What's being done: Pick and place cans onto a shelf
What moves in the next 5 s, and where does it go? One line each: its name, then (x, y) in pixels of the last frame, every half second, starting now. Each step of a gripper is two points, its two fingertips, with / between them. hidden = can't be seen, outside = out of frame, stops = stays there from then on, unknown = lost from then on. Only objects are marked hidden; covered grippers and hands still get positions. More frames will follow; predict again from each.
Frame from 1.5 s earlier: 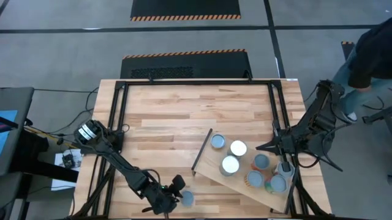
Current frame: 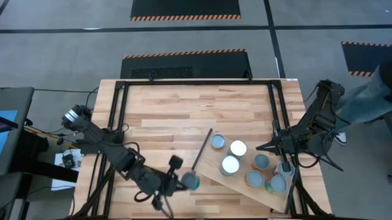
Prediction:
small teal can with silver lid: (190, 181) (200, 170) (209, 159) stops
robot's left gripper: (187, 189)/(187, 190) (203, 166)/(203, 166) (210, 161)/(210, 161) (209, 164)/(209, 165) (210, 164)/(210, 167) (196, 162)/(196, 162) (176, 143)/(176, 143) (164, 133)/(164, 133) (155, 131)/(155, 131) (146, 122)/(146, 122) (153, 123)/(153, 123)
robot's right gripper: (257, 149)/(257, 149) (257, 149)/(257, 149) (257, 149)/(257, 149) (257, 150)/(257, 149) (257, 150)/(257, 149) (256, 146)/(256, 146) (254, 136)/(254, 136) (251, 123)/(251, 123) (251, 116)/(251, 115) stops

